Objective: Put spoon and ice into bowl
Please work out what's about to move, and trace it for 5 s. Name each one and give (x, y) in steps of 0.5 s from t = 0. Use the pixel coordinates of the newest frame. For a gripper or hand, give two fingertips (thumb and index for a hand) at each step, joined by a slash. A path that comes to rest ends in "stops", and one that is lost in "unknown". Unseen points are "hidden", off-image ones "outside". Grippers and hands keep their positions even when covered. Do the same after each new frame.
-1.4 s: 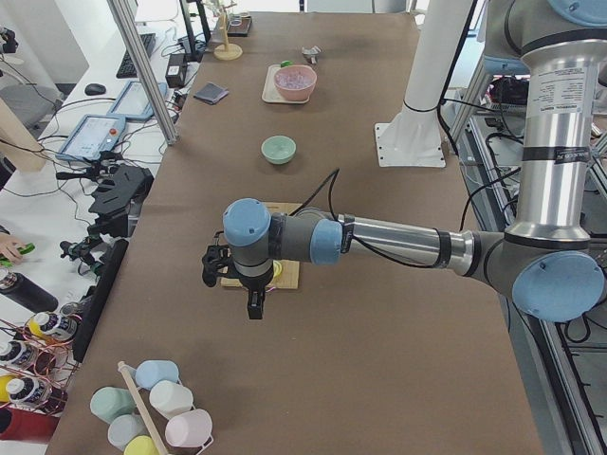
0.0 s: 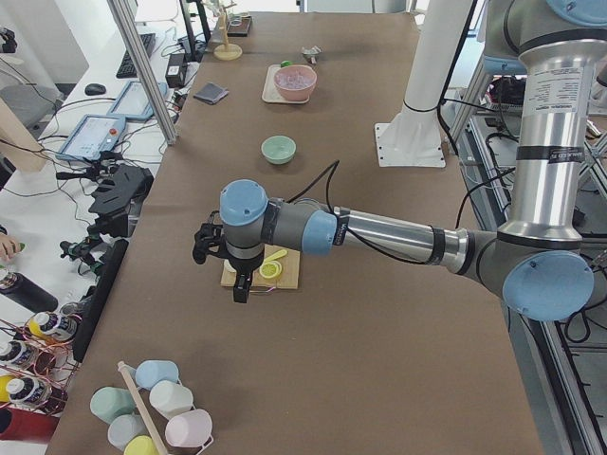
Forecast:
white spoon: hidden hidden hidden (261, 225) (261, 225) (261, 225) (261, 225) (261, 225) (261, 225) (261, 220) (259, 200)
human hand: (20, 245)/(12, 257) (19, 244)/(13, 254) (19, 243)/(13, 252) (19, 243)/(14, 251) (22, 244)/(16, 254) (21, 239)/(15, 249) (20, 233)/(14, 243) (19, 228)/(13, 237) (20, 227)/(14, 235) (23, 226)/(16, 233) (26, 225)/(19, 232)
robot's left gripper: (243, 297)/(251, 265) (215, 279)/(230, 249) (206, 265)/(225, 239) (213, 236)/(234, 216) (232, 228)/(248, 208) (243, 221)/(256, 202) (249, 223)/(260, 206) (249, 229)/(257, 217) (250, 227)/(257, 217) (253, 224)/(255, 221) (252, 202)/(254, 199)
robot's right gripper: (298, 7)/outside (290, 5)/outside (287, 8)/outside (281, 25)/(274, 18) (282, 54)/(276, 44) (284, 65)/(281, 55) (287, 73)/(286, 62) stops

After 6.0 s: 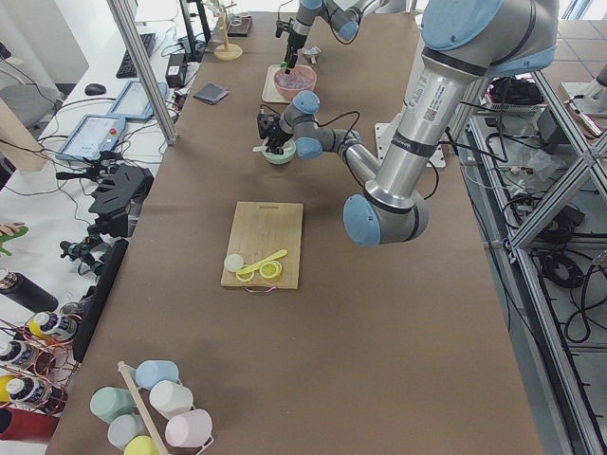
robot's left gripper: (267, 151)/(266, 147) (272, 151)/(271, 146) (275, 149)/(275, 136) (258, 168)/(264, 148) (249, 189)/(258, 169) stops
robot's right gripper: (287, 75)/(287, 64) (288, 75)/(287, 64) (288, 75)/(287, 65) (290, 78)/(291, 68) (290, 84)/(291, 74) (289, 85)/(290, 77) (293, 84)/(293, 74) (302, 84)/(301, 74) (306, 87)/(304, 77) (308, 89)/(306, 79) (307, 88)/(306, 82)

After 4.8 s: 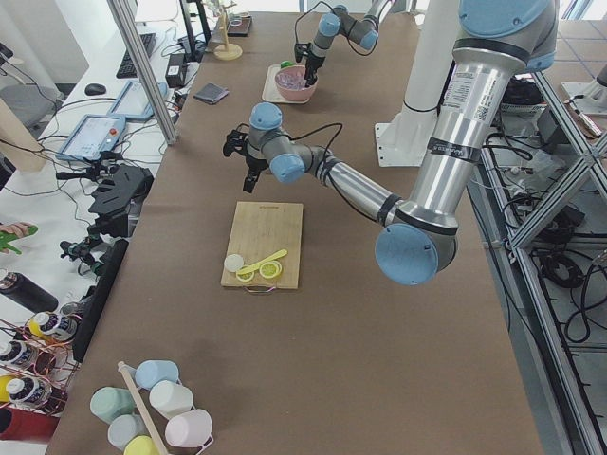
clear ice cube: (305, 84) (305, 84) (299, 81) (292, 82) (287, 94) (285, 116) (284, 133) (282, 139) (281, 145) stops
robot's left gripper: (249, 191)/(258, 171) (249, 191)/(259, 171) (249, 190)/(259, 169) (231, 201)/(246, 180) (205, 267)/(228, 243) (217, 332)/(237, 300) (231, 354)/(247, 319) (233, 356)/(249, 321) (237, 359)/(252, 324) (249, 368)/(263, 332) (258, 365)/(260, 327)
robot's right gripper: (308, 89)/(306, 80) (307, 87)/(306, 83) (301, 83)/(300, 78) (292, 82)/(291, 78) (286, 92)/(286, 89) (284, 114)/(284, 110) (286, 137)/(286, 133) (285, 148)/(285, 143) (284, 150)/(285, 141) (269, 136)/(272, 123) (264, 95)/(264, 83)

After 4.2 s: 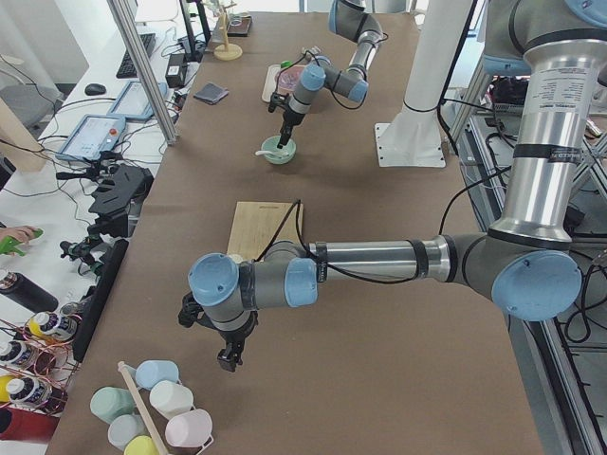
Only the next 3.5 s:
robot's left gripper: (239, 361)/(254, 325) (255, 370)/(265, 333) (259, 362)/(257, 325) (260, 356)/(258, 319) (268, 351)/(267, 314) (271, 349)/(271, 312) (282, 358)/(282, 321) (285, 361)/(286, 324)
robot's right gripper: (280, 148)/(282, 135) (265, 122)/(267, 109) (263, 76)/(262, 65) (278, 39)/(274, 28) (308, 15)/(304, 6) (328, 10)/(326, 0) (319, 12)/(318, 2) (304, 11)/(303, 2)

